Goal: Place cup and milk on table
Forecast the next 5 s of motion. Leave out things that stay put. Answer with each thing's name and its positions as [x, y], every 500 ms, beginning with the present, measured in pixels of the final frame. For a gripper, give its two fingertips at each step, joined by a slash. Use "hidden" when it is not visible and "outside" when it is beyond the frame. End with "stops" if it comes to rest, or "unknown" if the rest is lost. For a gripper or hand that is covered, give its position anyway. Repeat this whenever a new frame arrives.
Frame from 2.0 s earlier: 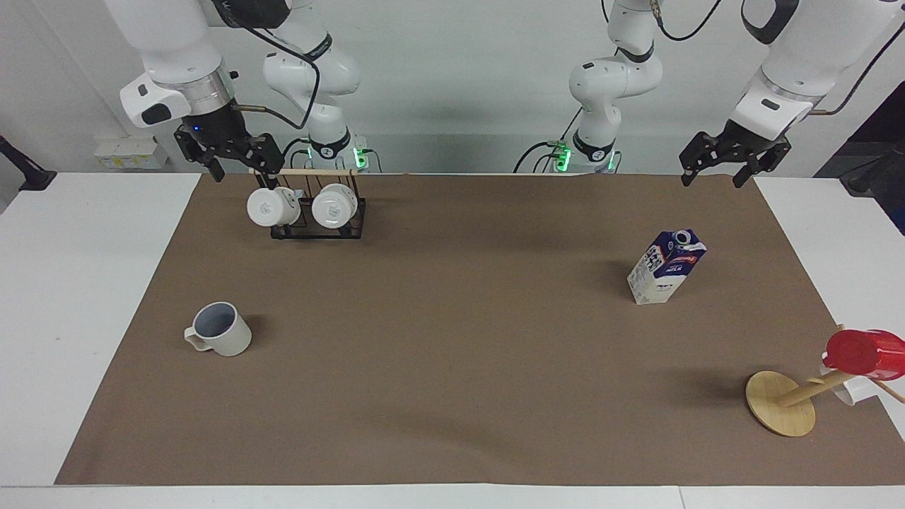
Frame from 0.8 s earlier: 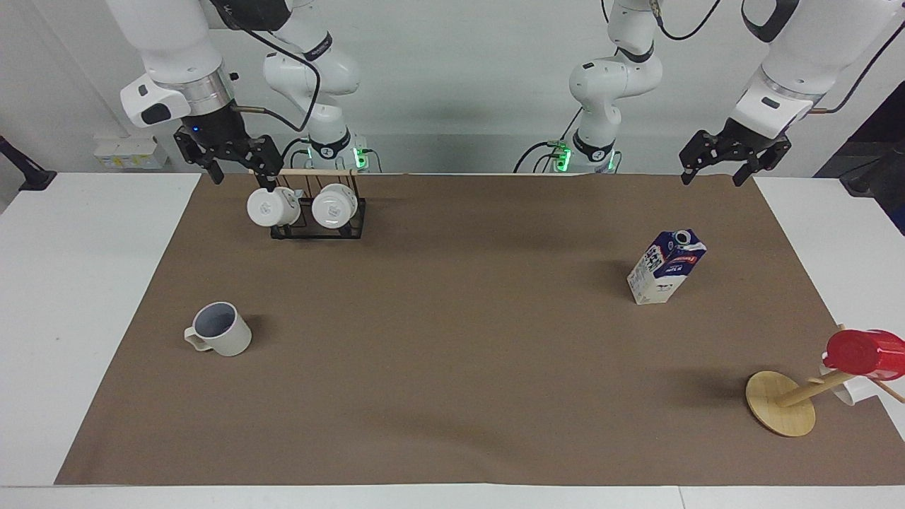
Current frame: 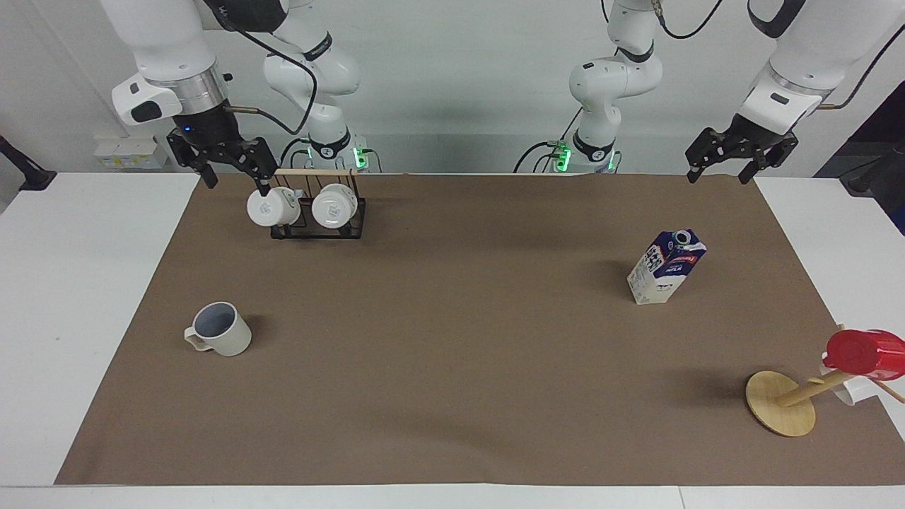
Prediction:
robot's right gripper: [214, 185]/[263, 192] [204, 187]/[253, 195] [205, 188]/[254, 195] [206, 188]/[255, 195] [201, 196]/[251, 204] [188, 252]/[238, 255] [202, 295]/[248, 295] [208, 308]/[253, 308] [218, 316]/[261, 315] [222, 318]/[264, 317] [235, 321]/[254, 320]

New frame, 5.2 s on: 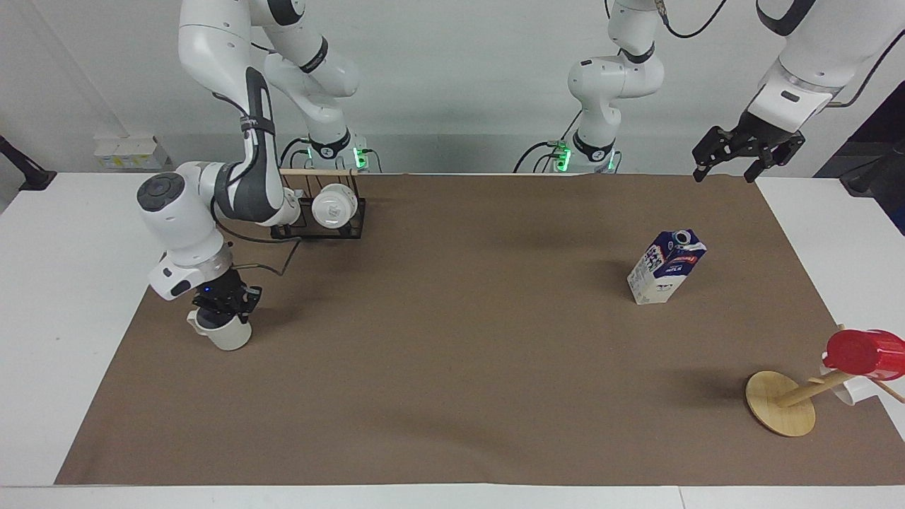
white mug with dark interior: [222, 325] [215, 325] [264, 321] [330, 311] [388, 294] [417, 287] [433, 282] stops
blue and white milk carton: [665, 267] [665, 267] [665, 267] [665, 267] [665, 267] [665, 267] [669, 268] [673, 269] [682, 264] [645, 258] [571, 246]
robot's left gripper: [700, 178]/[748, 178] [699, 176]/[746, 177] [690, 185]/[736, 185] [676, 206]/[719, 206] [671, 227]/[714, 226] [662, 250]/[702, 249] [672, 254]/[704, 253] [677, 256]/[697, 255] [690, 248]/[710, 248] [657, 243]/[676, 241] [569, 229]/[588, 227]
robot's right gripper: [239, 321]/[244, 321] [234, 320]/[236, 320] [286, 319]/[288, 318] [353, 304]/[355, 304] [408, 289]/[410, 289] [437, 286]/[439, 287] [451, 281]/[453, 281] [448, 278]/[469, 280] [419, 279]/[460, 285] [308, 260]/[354, 270] [205, 231]/[255, 243]

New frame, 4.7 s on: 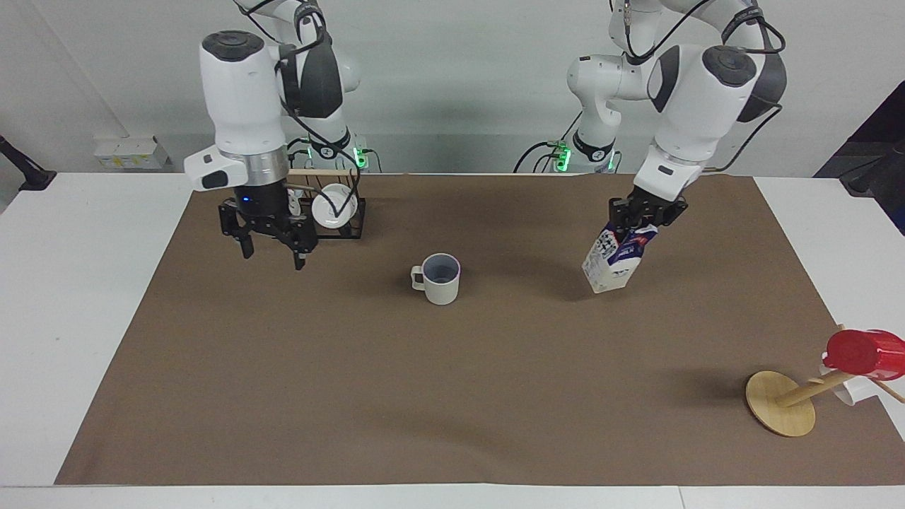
blue and white milk carton: [618, 256] [541, 239] [501, 247] [500, 255] stops
robot's left gripper: [621, 239]/[640, 238] [539, 222]/[558, 220] [495, 233]/[513, 232] [498, 241]/[516, 239] [503, 246]/[521, 244] [500, 246]/[523, 244] [492, 241]/[532, 239] [525, 229]/[568, 226] [587, 222]/[633, 223] [662, 216]/[710, 216] [673, 209]/[722, 208]
robot's right gripper: [251, 256]/[298, 266] [197, 206]/[249, 218] [212, 191]/[263, 198] stops

